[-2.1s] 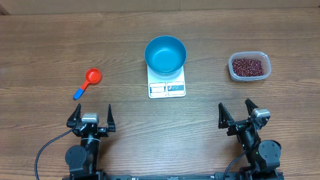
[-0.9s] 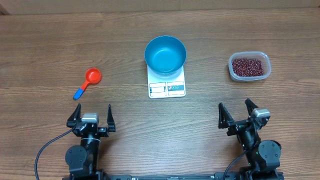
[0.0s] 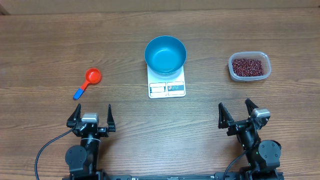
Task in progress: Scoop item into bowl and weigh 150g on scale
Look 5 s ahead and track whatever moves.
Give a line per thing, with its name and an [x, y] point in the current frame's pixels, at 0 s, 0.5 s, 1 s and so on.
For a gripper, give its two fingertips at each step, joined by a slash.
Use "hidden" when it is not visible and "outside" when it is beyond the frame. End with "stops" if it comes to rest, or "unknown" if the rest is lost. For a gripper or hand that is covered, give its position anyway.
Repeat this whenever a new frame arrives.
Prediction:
red scoop with blue handle: [89, 82] [89, 82] [89, 82] [89, 82] [89, 82] [89, 82] [89, 82] [90, 81] [92, 80] [96, 74] [104, 58]
robot's left gripper: [81, 105]/[109, 106] [81, 105]/[109, 106] [81, 105]/[109, 106] [81, 105]/[109, 106] [81, 103]/[109, 104] [84, 76]/[111, 80] [89, 56]/[112, 62] [78, 69]/[94, 73] [86, 73]/[95, 75] [91, 67]/[91, 67] [101, 57]/[101, 56]

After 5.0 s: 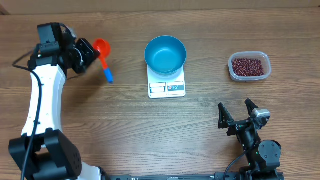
red scoop with blue handle: [103, 57] [115, 71] [125, 73] [124, 73] [134, 71] [140, 75] [151, 83] [159, 86] [162, 86] [165, 86] [167, 86]
robot's left gripper: [99, 54]/[99, 54] [113, 72]/[113, 71] [120, 72]/[120, 72] [116, 73]/[116, 73] [126, 73]/[126, 73] [127, 76]/[127, 76] [142, 88]/[142, 88] [149, 91]/[149, 91] [151, 90]/[151, 90] [152, 89]/[152, 89] [160, 91]/[160, 90]
robot's right gripper: [221, 104]/[246, 100] [219, 104]/[242, 98] [209, 113]/[225, 103] [209, 113]/[221, 106] [205, 97]/[217, 93] [190, 83]/[196, 83] [171, 89]/[177, 91] [170, 90]/[173, 92] stops

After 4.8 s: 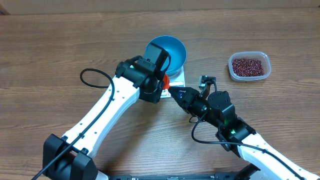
red scoop with blue handle: [166, 86] [168, 87] [169, 88] [175, 88] [195, 86] [215, 83] [223, 82] stops
robot's left gripper: [158, 89]/[158, 89] [159, 93]/[159, 93] [159, 93]/[159, 93] [144, 96]/[152, 76] [149, 74]/[164, 70] [165, 88]/[175, 90] [173, 94]/[173, 94] [173, 91]/[173, 91] [173, 89]/[173, 89] [172, 86]/[172, 86] [171, 86]/[171, 86]
robot's right gripper: [171, 90]/[173, 92] [172, 90]/[173, 91] [172, 91]/[172, 91] [179, 90]/[179, 90] [220, 81]/[220, 81] [228, 85]/[228, 85] stops

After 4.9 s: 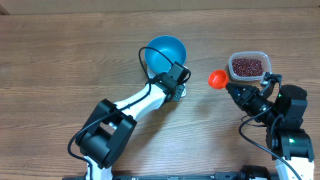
red scoop with blue handle: [223, 82] [223, 82] [223, 83] [223, 83] [224, 86] [229, 85] [234, 85] [239, 85] stops
robot's left gripper: [172, 86]/[172, 86] [169, 86]/[169, 86] [170, 87]/[170, 87] [168, 92]/[168, 92] [160, 81]/[160, 81] [144, 82]/[144, 82] [141, 85]/[141, 85] [140, 90]/[140, 90] [139, 94]/[139, 94] [142, 97]/[142, 97] [145, 93]/[145, 93]
robot's right gripper: [228, 85]/[228, 85] [228, 85]/[228, 85] [228, 86]/[228, 86] [228, 86]/[228, 86] [227, 90]/[227, 90] [233, 87]/[233, 87] [239, 86]/[239, 86] [241, 87]/[241, 87] stops

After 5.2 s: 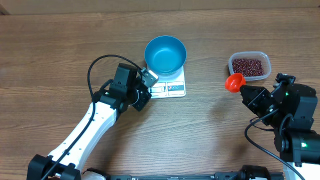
red scoop with blue handle: [239, 86] [239, 86] [239, 85] [239, 83] [239, 82] [239, 81] [239, 80] [239, 78] [237, 84] [240, 88] [253, 74]
robot's left gripper: [146, 93]/[146, 93] [144, 89]/[149, 94] [138, 84]/[156, 99] stops
robot's right gripper: [242, 88]/[242, 88] [242, 88]/[242, 88] [242, 88]/[242, 88] [242, 85]/[242, 85] [242, 83]/[242, 83] [242, 83]/[242, 83] [243, 82]/[243, 82] [242, 80]/[242, 80] [239, 86]/[239, 86] [242, 85]/[242, 85] [261, 71]/[261, 71]

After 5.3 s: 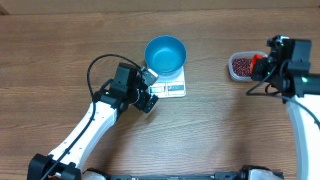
red scoop with blue handle: [261, 66] [264, 65] [263, 66] [262, 66] [257, 67] [251, 68] [252, 70] [255, 70] [258, 68] [251, 66] [241, 63]
robot's right gripper: [258, 66]/[258, 66] [264, 65]/[264, 65] [264, 65]/[264, 65] [261, 66]/[261, 66] [256, 69]/[256, 69] [245, 72]/[245, 72] [248, 73]/[248, 73] [258, 72]/[258, 72] [262, 73]/[262, 73] [260, 70]/[260, 70] [239, 65]/[239, 65]

